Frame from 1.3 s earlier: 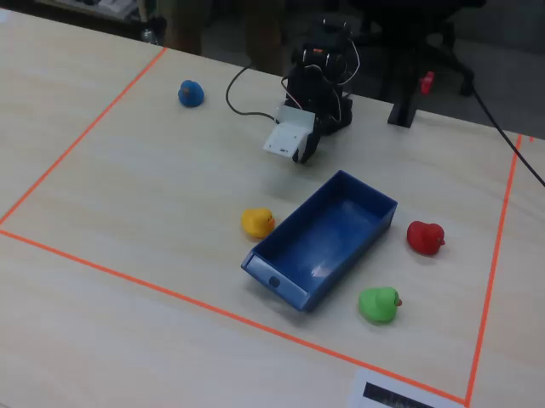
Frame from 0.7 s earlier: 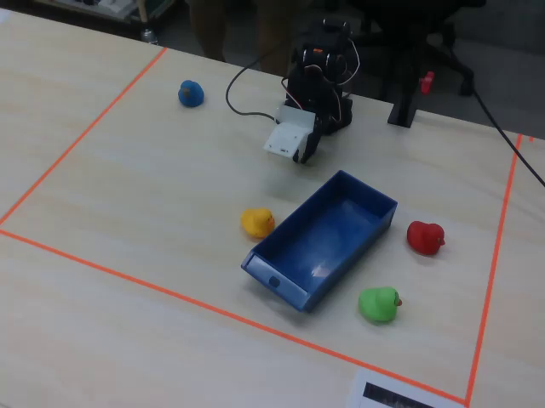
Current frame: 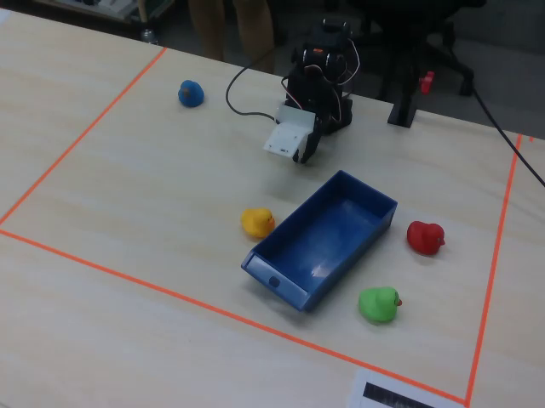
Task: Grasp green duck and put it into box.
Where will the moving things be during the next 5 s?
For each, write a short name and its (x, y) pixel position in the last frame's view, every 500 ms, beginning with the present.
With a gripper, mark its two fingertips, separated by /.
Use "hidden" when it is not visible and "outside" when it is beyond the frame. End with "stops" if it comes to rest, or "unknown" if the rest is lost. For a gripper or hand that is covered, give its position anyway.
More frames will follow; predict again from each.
gripper: (299, 163)/(299, 163) (299, 163)/(299, 163) (299, 163)/(300, 163) (301, 164)/(301, 164) (281, 144)/(303, 151) (326, 146)/(359, 145) (346, 204)/(379, 201) (375, 244)/(408, 239) (394, 273)/(426, 267) (381, 291)/(413, 287) (375, 297)/(406, 293)

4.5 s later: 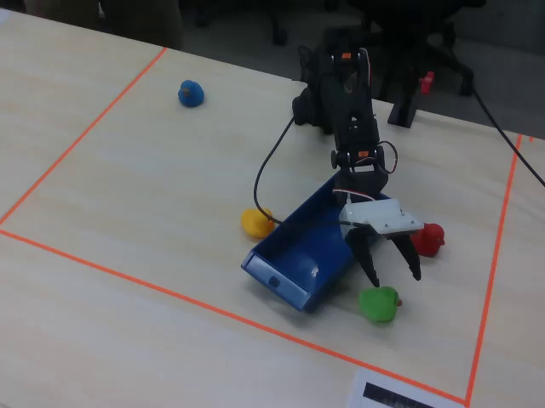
green rubber duck: (380, 304) (380, 304) (377, 284) (373, 249) (369, 215) (333, 178) (343, 190) (351, 209) (353, 217) stops
gripper: (381, 291)/(413, 287) (375, 297)/(406, 293) (378, 309)/(408, 305) (384, 300)/(391, 300) (374, 220)/(381, 220) (321, 169)/(327, 170) (341, 188)/(346, 189) (347, 195)/(363, 197) (288, 125)/(288, 125) (277, 153)/(277, 153) (294, 162)/(294, 162)

